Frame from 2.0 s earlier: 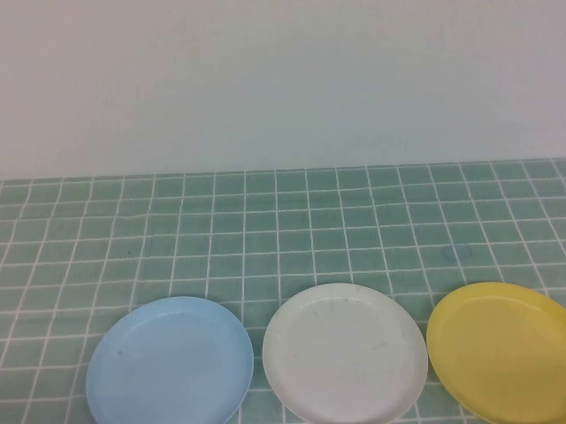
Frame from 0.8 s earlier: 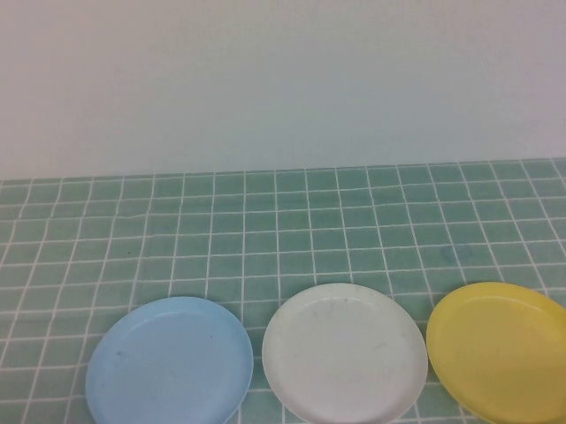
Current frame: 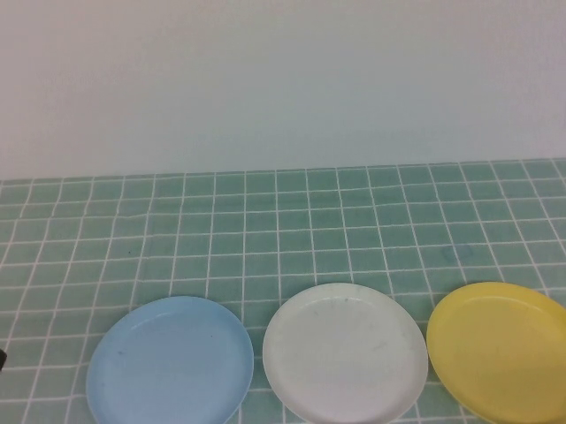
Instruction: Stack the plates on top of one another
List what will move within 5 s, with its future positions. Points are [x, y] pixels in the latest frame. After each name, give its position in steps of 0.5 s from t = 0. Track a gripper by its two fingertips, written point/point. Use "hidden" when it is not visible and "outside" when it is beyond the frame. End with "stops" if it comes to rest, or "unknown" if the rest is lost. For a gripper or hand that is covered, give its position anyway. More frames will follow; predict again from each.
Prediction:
light blue plate: [170, 364] [170, 364] [170, 364] [168, 364] [167, 365] [165, 354] [229, 246] [351, 308] [348, 339] [348, 352] [348, 352]
robot's left gripper: outside [46, 346]/[48, 345] [76, 365]/[103, 350] [71, 346]/[99, 336] [80, 369]/[100, 362] [90, 362]/[90, 362] [152, 250]/[152, 250] [270, 289]/[270, 289] [273, 324]/[274, 324] [261, 334]/[288, 330] [270, 249]/[270, 249]

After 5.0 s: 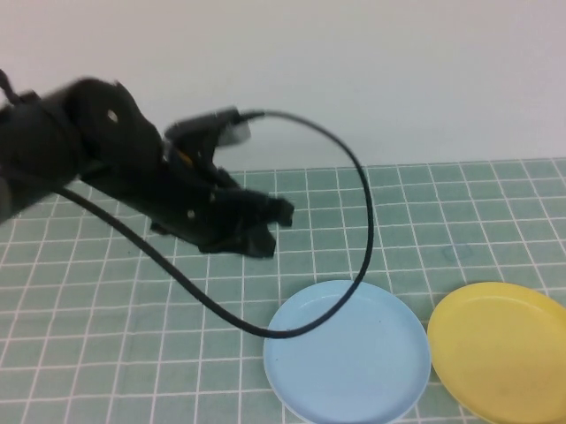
robot's left gripper: [270, 249]/[270, 249] [255, 165]/[255, 165] [303, 264]/[303, 264] [249, 183]/[249, 183] [66, 186]/[66, 186] outside outside outside stops

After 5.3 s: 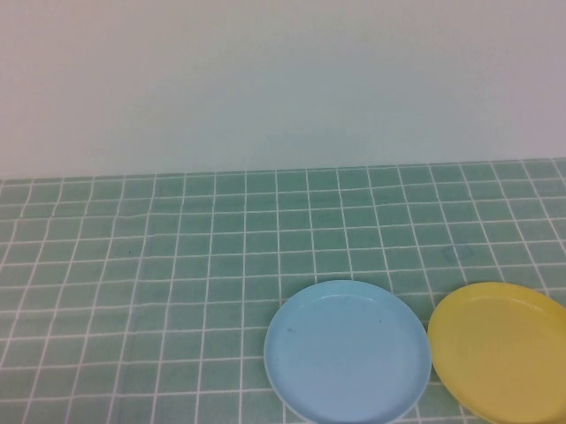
yellow plate: [508, 353] [508, 353] [508, 353] [508, 353] [505, 379] [513, 306] [449, 319] [386, 332] [335, 341] [336, 347] [337, 352]
robot's right gripper: outside outside outside outside outside outside [488, 208]/[489, 208] [405, 301]/[406, 301] [380, 290]/[393, 281] [400, 220]/[408, 212] [424, 189]/[424, 189]

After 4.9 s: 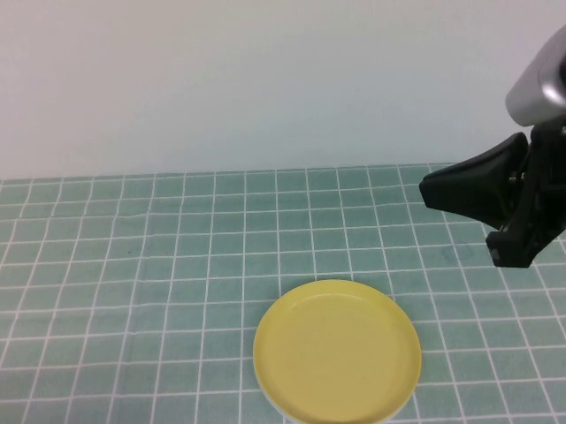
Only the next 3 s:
robot's right gripper: [426, 187]/[426, 187] [504, 110]/[504, 110] outside outside outside stops

